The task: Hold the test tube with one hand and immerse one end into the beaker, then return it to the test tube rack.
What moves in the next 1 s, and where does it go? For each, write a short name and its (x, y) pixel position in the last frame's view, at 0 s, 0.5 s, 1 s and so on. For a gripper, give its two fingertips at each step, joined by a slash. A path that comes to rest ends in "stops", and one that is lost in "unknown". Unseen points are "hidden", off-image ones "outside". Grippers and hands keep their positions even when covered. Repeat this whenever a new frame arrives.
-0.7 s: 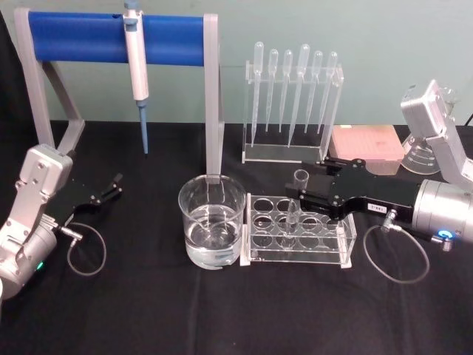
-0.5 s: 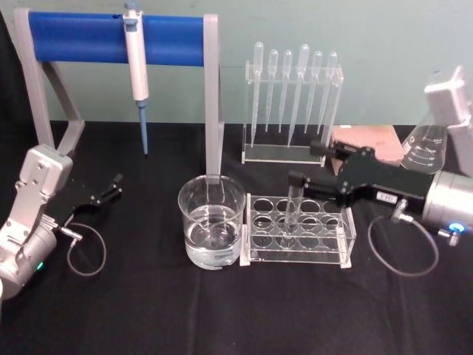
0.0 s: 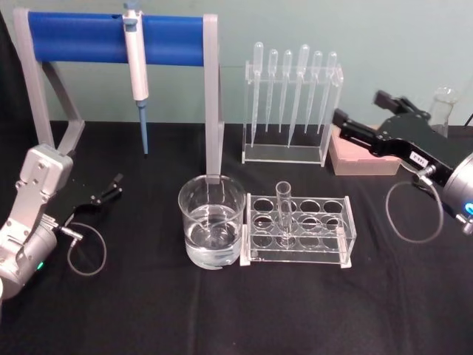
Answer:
robot's right gripper: (336, 121)/(377, 102) (363, 143)/(411, 135) (360, 149)/(407, 139)

